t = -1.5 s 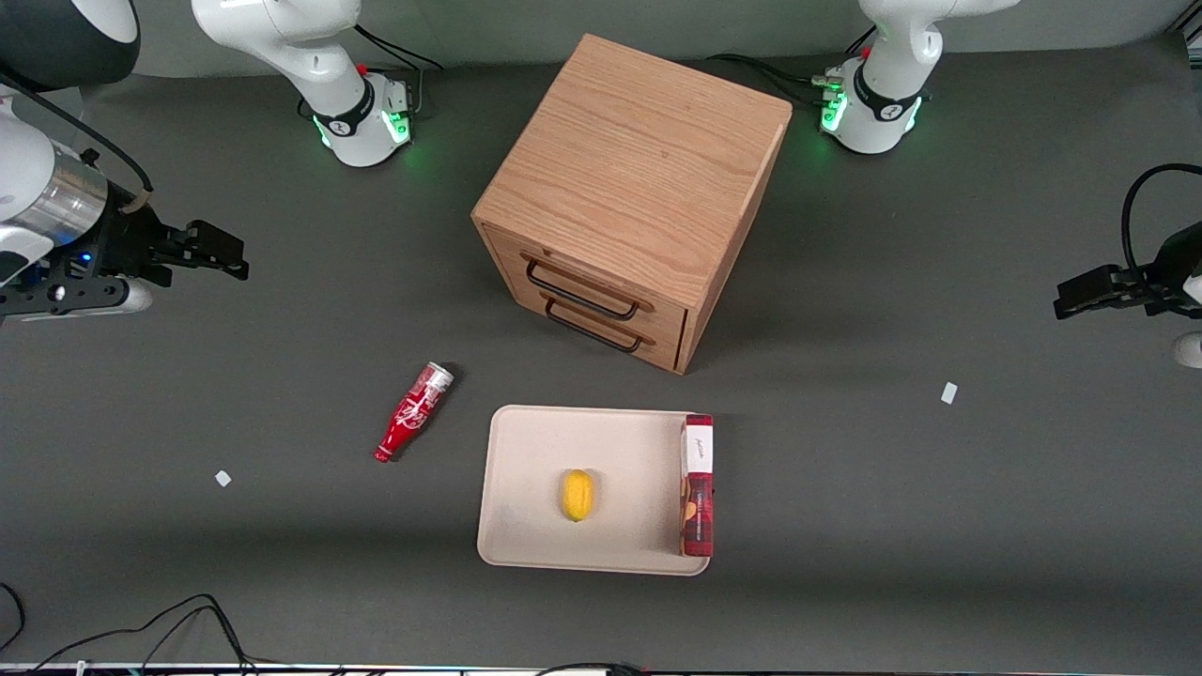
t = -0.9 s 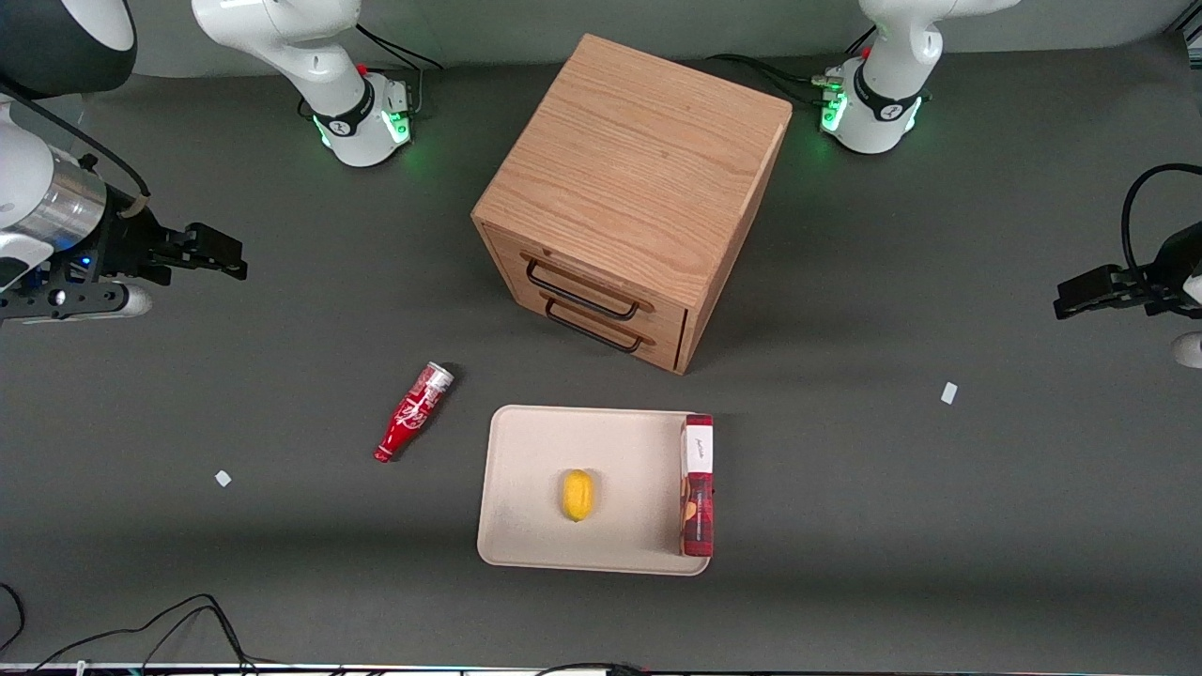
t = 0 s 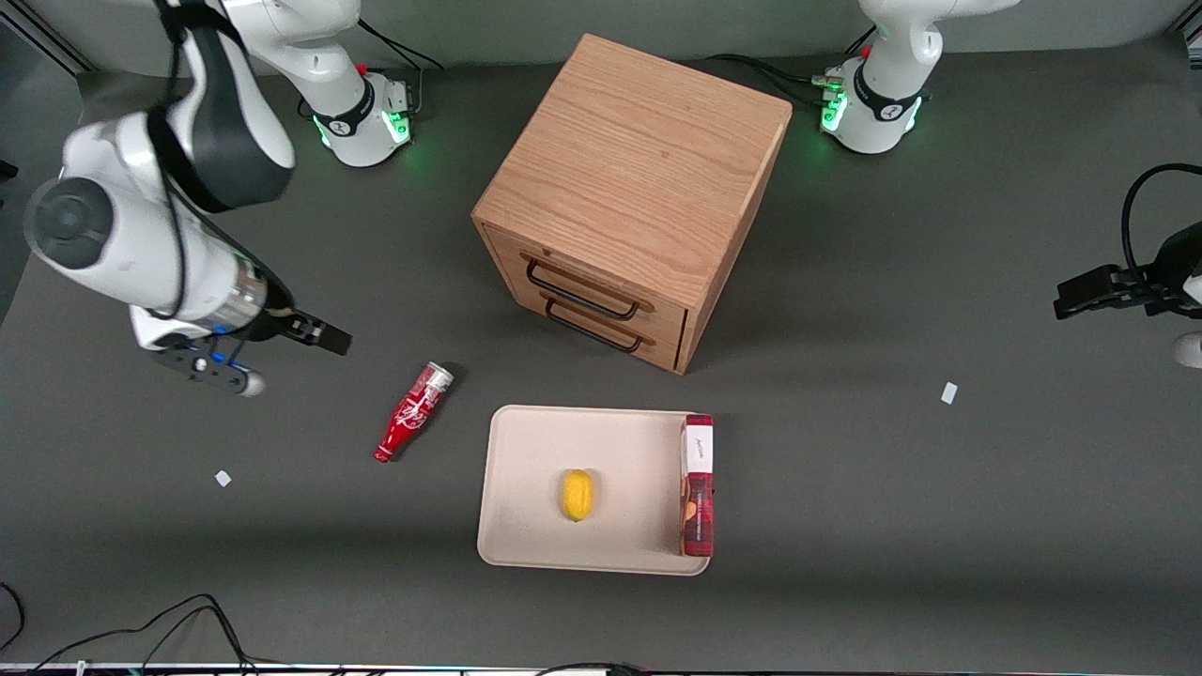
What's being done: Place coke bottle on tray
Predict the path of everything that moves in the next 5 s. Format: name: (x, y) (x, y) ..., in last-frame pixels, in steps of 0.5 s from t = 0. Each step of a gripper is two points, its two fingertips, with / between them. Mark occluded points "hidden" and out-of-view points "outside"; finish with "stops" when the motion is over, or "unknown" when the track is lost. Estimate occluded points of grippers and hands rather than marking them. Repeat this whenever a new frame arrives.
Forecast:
red coke bottle: (415, 409) (415, 409) (415, 409) (415, 409) (415, 409) (415, 409) (415, 410) (413, 412) (396, 404) (349, 366) (316, 340)
gripper: (289, 326)/(343, 346) (353, 360)/(396, 383) (379, 367)/(416, 394) (398, 378)/(432, 406) (403, 387)/(436, 415) (405, 389)/(438, 418) (411, 397)/(433, 417) (413, 400)/(432, 416) (394, 396)/(415, 414) (347, 347)/(373, 367) (281, 304)/(312, 323)

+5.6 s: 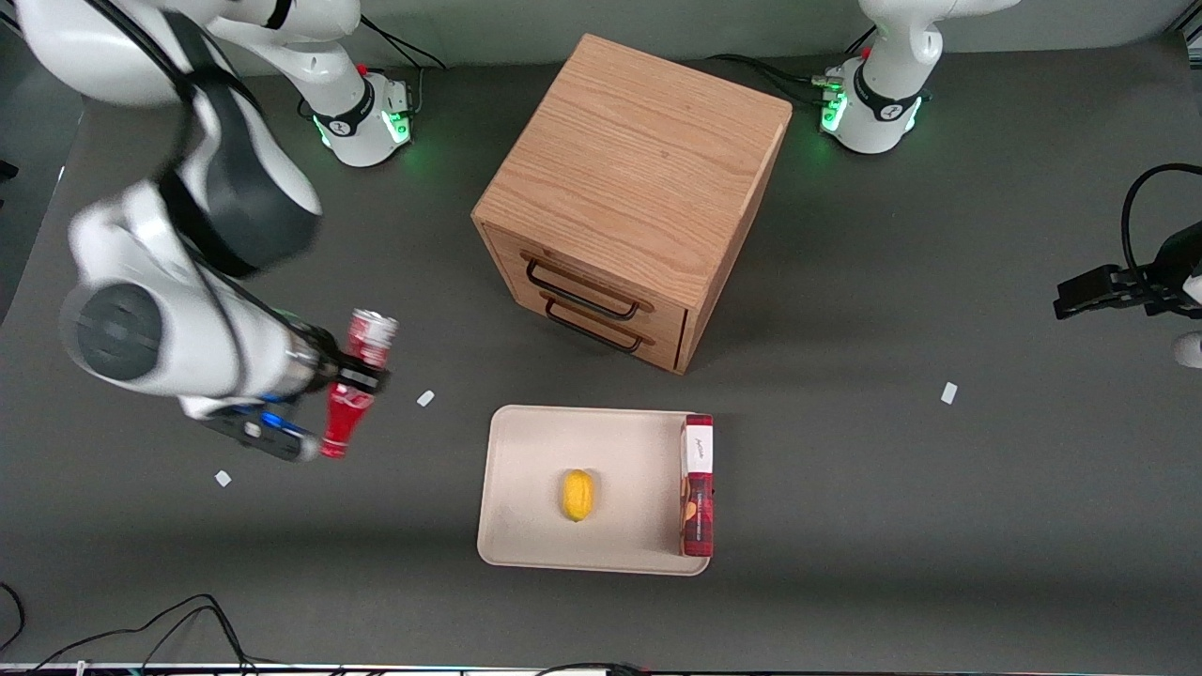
red coke bottle: (357, 381) (441, 449) (483, 480) (496, 485) (495, 490) (500, 488) stops
gripper: (349, 362)/(383, 376) (453, 447)/(485, 453) (475, 464)/(505, 466) (482, 470)/(511, 472) (480, 477)/(509, 479) (471, 477)/(517, 480) (468, 477)/(518, 481) (468, 477)/(518, 481) (441, 458)/(496, 463) (360, 383)/(419, 388) (256, 327)/(319, 325)

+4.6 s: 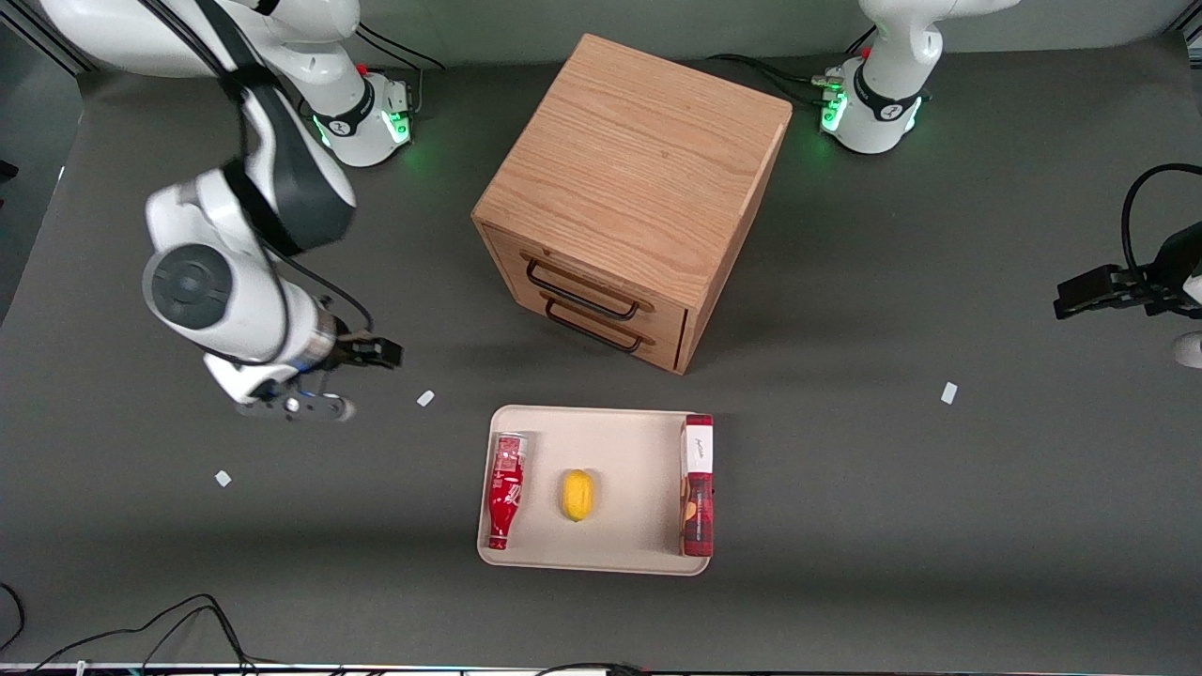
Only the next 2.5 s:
gripper: (329, 360)/(390, 363) (237, 320)/(300, 317) (231, 311)/(299, 306) (224, 282)/(294, 280) (205, 264)/(276, 259) (172, 247)/(241, 235)

